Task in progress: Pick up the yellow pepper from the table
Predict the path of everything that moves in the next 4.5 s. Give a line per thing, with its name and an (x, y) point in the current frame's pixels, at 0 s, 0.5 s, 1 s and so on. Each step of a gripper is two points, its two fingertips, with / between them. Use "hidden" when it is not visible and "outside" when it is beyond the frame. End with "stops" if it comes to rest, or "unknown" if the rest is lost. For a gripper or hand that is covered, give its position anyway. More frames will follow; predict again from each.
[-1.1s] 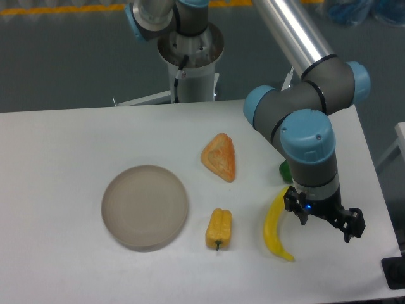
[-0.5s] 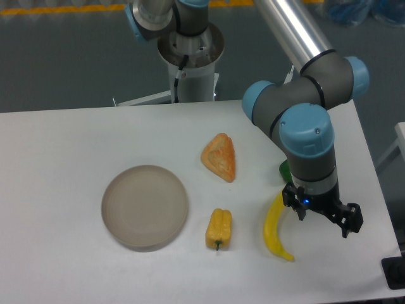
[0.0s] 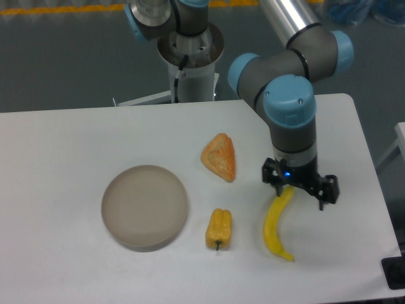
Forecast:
yellow pepper: (219, 229) (219, 229) (219, 229) (219, 229) (219, 229) (219, 229) (220, 231) (241, 227) (271, 220) (302, 212)
gripper: (325, 203)/(286, 190) (269, 212)/(232, 204) (247, 227)/(212, 219) (239, 228)/(204, 220) (238, 230)/(205, 222) (233, 229)/(208, 223) (231, 229)/(210, 224) (256, 234)/(234, 229) (315, 215)/(291, 209) (319, 212)/(296, 206)

